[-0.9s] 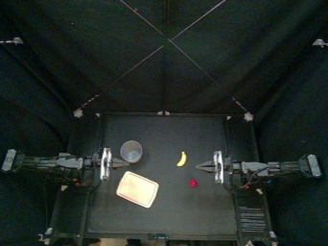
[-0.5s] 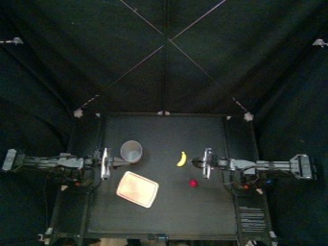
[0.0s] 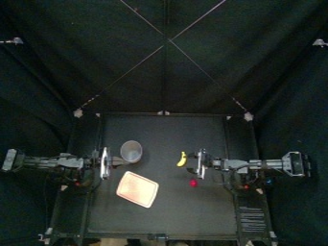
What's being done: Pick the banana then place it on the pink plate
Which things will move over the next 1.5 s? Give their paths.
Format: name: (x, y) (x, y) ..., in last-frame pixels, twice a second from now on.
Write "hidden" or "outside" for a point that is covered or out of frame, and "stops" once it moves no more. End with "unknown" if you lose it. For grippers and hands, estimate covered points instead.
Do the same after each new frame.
robot's right gripper: (188, 164) (189, 166) (192, 163) (182, 161)

